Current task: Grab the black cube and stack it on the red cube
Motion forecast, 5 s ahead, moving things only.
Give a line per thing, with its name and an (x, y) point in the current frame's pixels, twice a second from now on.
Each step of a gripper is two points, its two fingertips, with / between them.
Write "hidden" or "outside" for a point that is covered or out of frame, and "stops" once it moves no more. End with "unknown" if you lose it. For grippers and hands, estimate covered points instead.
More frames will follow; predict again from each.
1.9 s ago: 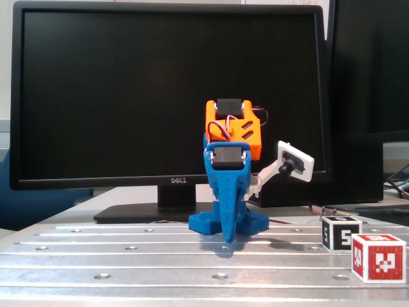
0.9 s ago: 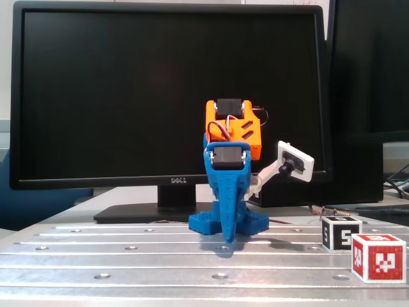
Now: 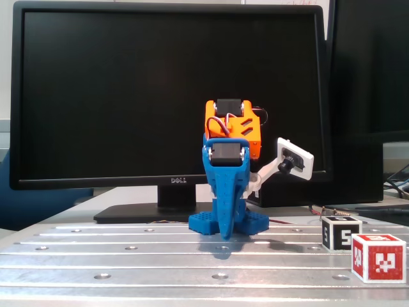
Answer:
blue robot gripper: (226, 236)/(226, 240) (236, 235)/(236, 238) (235, 209)/(236, 212) (258, 191)/(264, 193) (306, 209)/(317, 207) (321, 207)/(331, 206) (331, 207)/(346, 206) (324, 209)/(368, 209) (318, 216)/(379, 216) (318, 228)/(378, 227) (320, 237)/(379, 235)

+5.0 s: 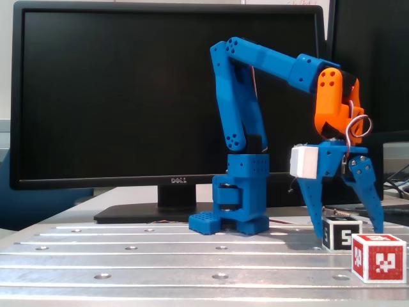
blue robot gripper: (320, 237)/(379, 235) (321, 240)/(380, 236) (321, 243)/(380, 237) (321, 243)/(378, 237) (321, 243)/(366, 238) (321, 243)/(363, 238) (322, 242)/(363, 238) (323, 240)/(364, 236) (323, 239)/(366, 235) (323, 239)/(364, 235) (324, 235)/(365, 231)

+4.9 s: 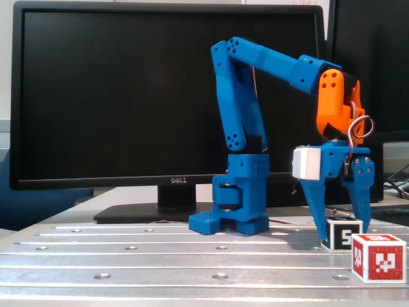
black cube with white markings: (342, 234) (349, 212) (356, 196) (365, 200) (374, 204) (378, 209) (378, 213) (378, 217) stops
blue robot gripper: (323, 239)/(364, 235) (329, 218)/(371, 215) (335, 202)/(380, 200) (342, 207)/(390, 204) (350, 211)/(401, 208) (353, 216)/(406, 213) (354, 220)/(407, 218) (355, 225)/(408, 223) (354, 224)/(407, 222) (356, 224)/(408, 220) (355, 210)/(408, 200)

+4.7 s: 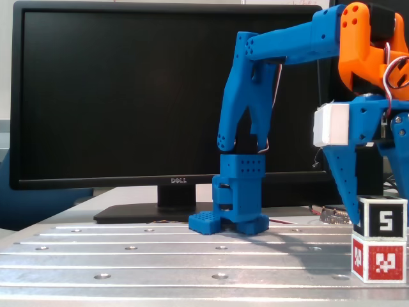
blue robot gripper: (356, 224)/(408, 219) (354, 200)/(408, 187) (352, 177)/(408, 155) (338, 166)/(377, 149) (316, 163)/(324, 161) (284, 174)/(290, 174) (253, 186)/(256, 187) (222, 197)/(222, 200) (222, 212)/(222, 215) (222, 227)/(222, 230) (222, 239)/(222, 242)

